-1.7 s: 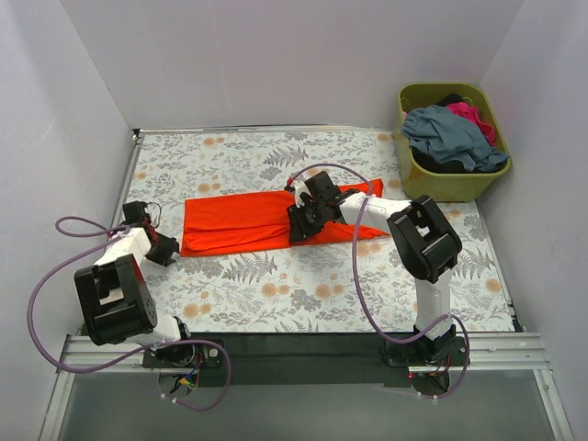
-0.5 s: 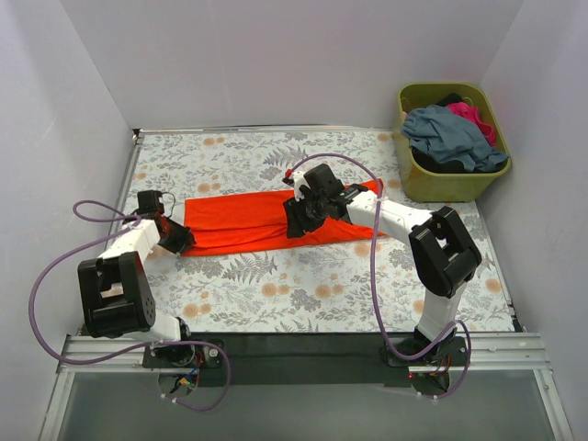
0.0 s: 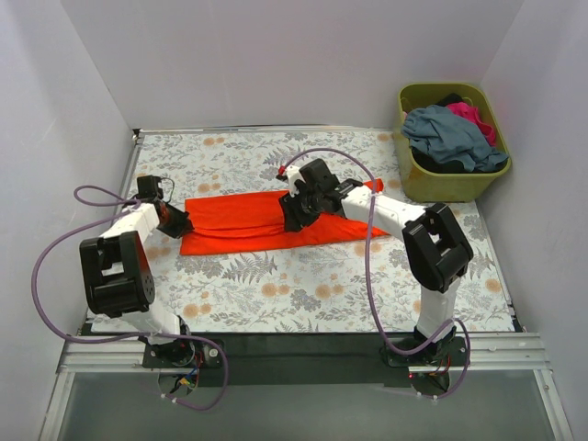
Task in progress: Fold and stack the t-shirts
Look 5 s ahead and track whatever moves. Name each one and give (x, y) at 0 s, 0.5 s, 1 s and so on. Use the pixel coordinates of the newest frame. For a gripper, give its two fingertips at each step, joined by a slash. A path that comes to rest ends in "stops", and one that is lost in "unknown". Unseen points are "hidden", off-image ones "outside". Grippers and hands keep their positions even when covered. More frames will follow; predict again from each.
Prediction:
robot's left gripper: (191, 231)/(193, 228) (193, 231)/(196, 225) (184, 235)/(195, 215) (184, 248)/(196, 229) (178, 249)/(191, 228) (177, 235)/(193, 216) (192, 244)/(201, 233) (183, 249)/(191, 236) (190, 228)/(211, 207) (200, 225)/(218, 208) (213, 258)/(225, 237)
robot's right gripper: (285, 229)/(293, 223) (275, 227)/(281, 218) (267, 236)/(274, 222) (267, 227)/(274, 213) (273, 212)/(281, 198) (298, 205)/(309, 197) (357, 228)/(367, 227) (378, 231)/(388, 234) (347, 224)/(357, 225) (339, 231)/(349, 232) (338, 180)/(348, 180)

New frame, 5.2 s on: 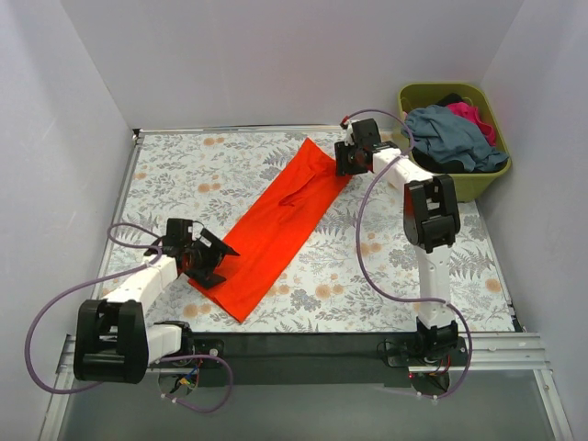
orange-red t-shirt: (271, 230) (271, 230) (279, 226) (301, 221) (306, 220) (306, 220) (306, 220) (306, 220) (306, 220) (306, 220) (311, 227)
robot's left gripper: (224, 278)/(237, 254) (196, 246)/(217, 226) (193, 250)/(216, 233) (199, 247)/(221, 230) (201, 247)/(223, 231) (202, 247)/(224, 231) (203, 247)/(225, 231) (213, 254)/(235, 239) (227, 273)/(249, 260) (205, 263)/(229, 247) (206, 275)/(230, 257)
robot's right gripper: (336, 174)/(347, 172) (302, 208)/(310, 206) (321, 209)/(327, 208) (333, 190)/(346, 189) (320, 162)/(332, 164) (306, 168)/(311, 169) (311, 193)/(315, 194) (318, 194)/(322, 195) (294, 236)/(299, 234) (258, 285)/(262, 280) (268, 304)/(272, 298)

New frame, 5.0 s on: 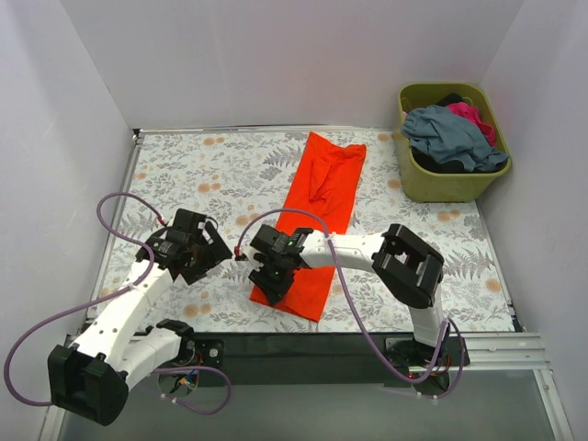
orange-red t-shirt: (311, 227) (311, 227) (311, 227) (311, 227) (311, 227) (311, 227) (311, 228) (311, 237) (315, 230) (317, 213) (317, 213)
robot's left gripper: (206, 274)/(230, 256) (226, 292)/(249, 276) (238, 310)/(262, 300) (240, 311)/(258, 303) (241, 305)/(261, 296) (241, 304)/(261, 293) (254, 302)/(260, 299) (249, 303)/(253, 302) (252, 288)/(256, 287) (274, 226)/(277, 224) (281, 219)/(285, 218)
robot's right gripper: (270, 305)/(274, 299) (298, 302)/(304, 289) (316, 315)/(322, 300) (315, 325)/(320, 310) (316, 317)/(319, 309) (316, 317)/(319, 310) (316, 316)/(318, 311) (314, 327)/(314, 327) (312, 313)/(312, 313) (337, 241)/(337, 241) (344, 233)/(344, 233)

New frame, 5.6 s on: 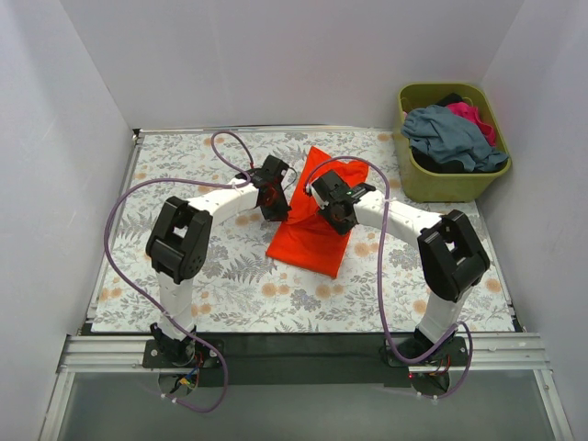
orange-red t-shirt: (317, 213) (317, 213) (317, 213) (317, 213) (317, 213) (312, 220) (307, 229) (302, 235) (302, 227) (302, 220) (302, 216)
robot's left gripper: (283, 219)/(286, 218) (272, 222)/(292, 214) (271, 229)/(287, 221) (275, 248)/(283, 244) (275, 248)/(283, 245) (275, 249)/(283, 245) (274, 259)/(281, 255) (265, 277)/(282, 267) (287, 252)/(292, 249) (290, 233)/(298, 227) (285, 258)/(293, 252)
robot's right gripper: (346, 228)/(346, 228) (345, 229)/(350, 225) (332, 225)/(335, 223) (338, 232)/(340, 231) (314, 216)/(316, 214) (298, 221)/(300, 220) (315, 192)/(318, 191) (321, 225)/(324, 224) (321, 243)/(321, 243) (326, 212)/(327, 212) (307, 255)/(308, 255)

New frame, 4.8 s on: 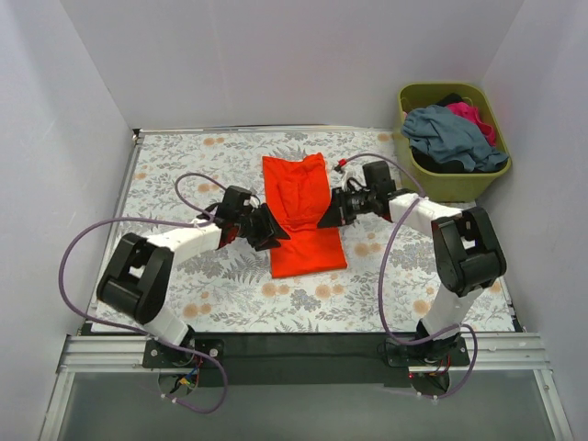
orange-red t-shirt: (302, 216) (302, 216) (302, 216) (301, 217) (299, 218) (299, 218) (299, 218) (299, 218) (299, 223) (301, 236) (303, 249)
robot's left gripper: (281, 245)/(291, 238) (283, 273)/(289, 270) (281, 275)/(286, 271) (278, 275)/(283, 271) (258, 276)/(274, 266) (254, 278)/(268, 270) (260, 276)/(270, 271) (265, 275)/(270, 273) (266, 275)/(270, 273) (266, 275)/(270, 273) (263, 302)/(266, 301)
robot's right gripper: (316, 226)/(317, 226) (311, 271)/(311, 271) (325, 267)/(325, 267) (337, 270)/(338, 270) (341, 264)/(348, 263) (339, 271)/(351, 269) (333, 272)/(344, 270) (331, 267)/(340, 266) (333, 269)/(341, 268) (331, 270)/(334, 270) (341, 302)/(341, 302)

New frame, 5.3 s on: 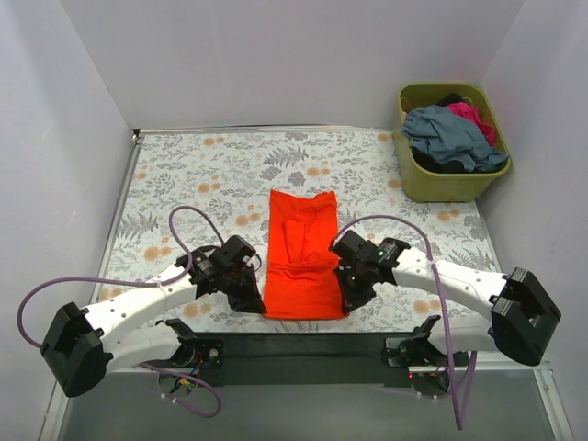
orange-red t-shirt: (304, 256) (308, 235) (309, 226) (309, 224) (308, 223) (305, 245) (303, 277) (302, 271) (300, 264) (299, 260) (299, 258)
robot's left gripper: (263, 311)/(266, 310) (271, 249)/(274, 247) (269, 222)/(272, 221) (266, 215)/(269, 214) (266, 222)/(269, 220) (265, 242)/(268, 241) (260, 270)/(263, 268) (261, 256)/(264, 254) (260, 244)/(264, 242) stops
robot's right gripper: (345, 311)/(345, 311) (350, 247)/(350, 247) (345, 212)/(345, 212) (339, 201)/(339, 201) (334, 205)/(335, 205) (333, 240)/(333, 239) (337, 271)/(337, 270) (335, 247)/(335, 247) (334, 243)/(334, 243) (332, 236)/(333, 236) (330, 234)/(331, 234)

